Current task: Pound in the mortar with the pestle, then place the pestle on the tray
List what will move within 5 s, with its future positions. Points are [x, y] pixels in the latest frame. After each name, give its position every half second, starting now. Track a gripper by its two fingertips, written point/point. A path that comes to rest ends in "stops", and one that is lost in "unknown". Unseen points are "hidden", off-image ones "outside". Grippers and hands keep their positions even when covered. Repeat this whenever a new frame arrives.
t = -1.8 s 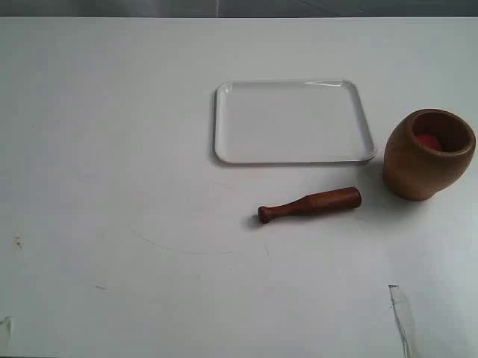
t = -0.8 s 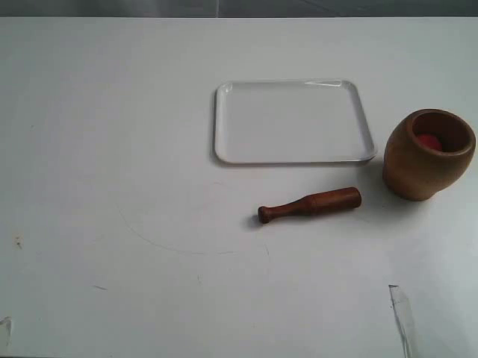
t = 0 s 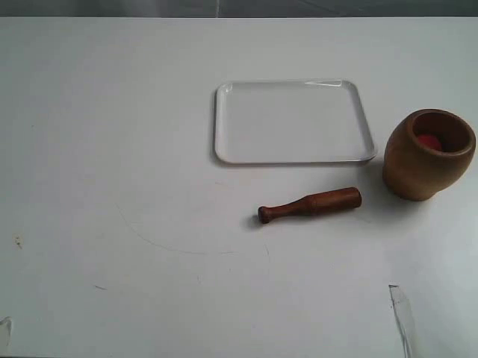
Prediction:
brown wooden pestle: [310, 205] [310, 205] [310, 205] [310, 205] [310, 205] [310, 205] [310, 205] [310, 205] [311, 207] [326, 152] [340, 97]
robot's right gripper: outside outside outside [315, 157]/[315, 157] [298, 197]/[298, 197] [273, 216]/[270, 180] [271, 227]/[269, 193] [275, 230]/[272, 197] [284, 226]/[281, 203] [283, 229]/[281, 207] [279, 213]/[280, 199]

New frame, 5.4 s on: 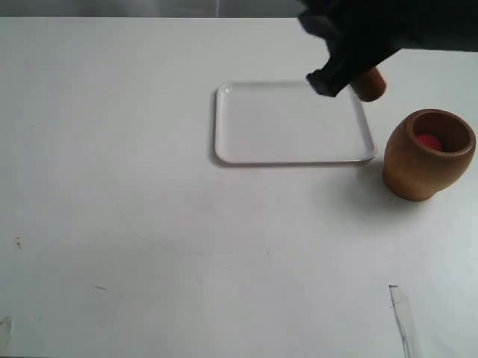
brown wooden pestle: [351, 54] hidden [475, 97] [469, 93] [461, 86] [461, 82] [454, 90] [440, 106] [443, 103] [452, 91] [455, 87]
robot's right gripper: [308, 20]/[323, 3] outside outside [449, 61]/[471, 58] [453, 80]/[475, 78] [440, 88]/[460, 86] outside [436, 82]/[457, 79] [463, 44]/outside outside [440, 79]/[460, 77]

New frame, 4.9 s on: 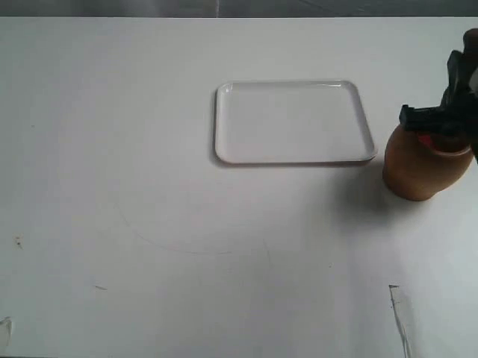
brown wooden pestle: [459, 82] [441, 106] hidden [435, 109] [450, 69] [442, 31] [334, 57] [290, 116] [285, 131] [285, 131] [282, 132]
robot's right gripper: [453, 62]/[474, 60] [437, 83]/[457, 81] outside [432, 87]/[453, 84] [435, 81]/[456, 78] outside [304, 25]/[319, 19] [269, 100]/[280, 95] [267, 121]/[277, 116] [264, 111]/[281, 104] outside

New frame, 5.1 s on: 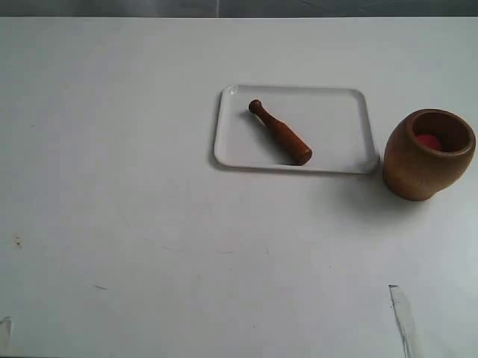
robot's right gripper: outside outside outside [475, 201]/[475, 201] [475, 200]/[475, 200] outside outside outside outside stops

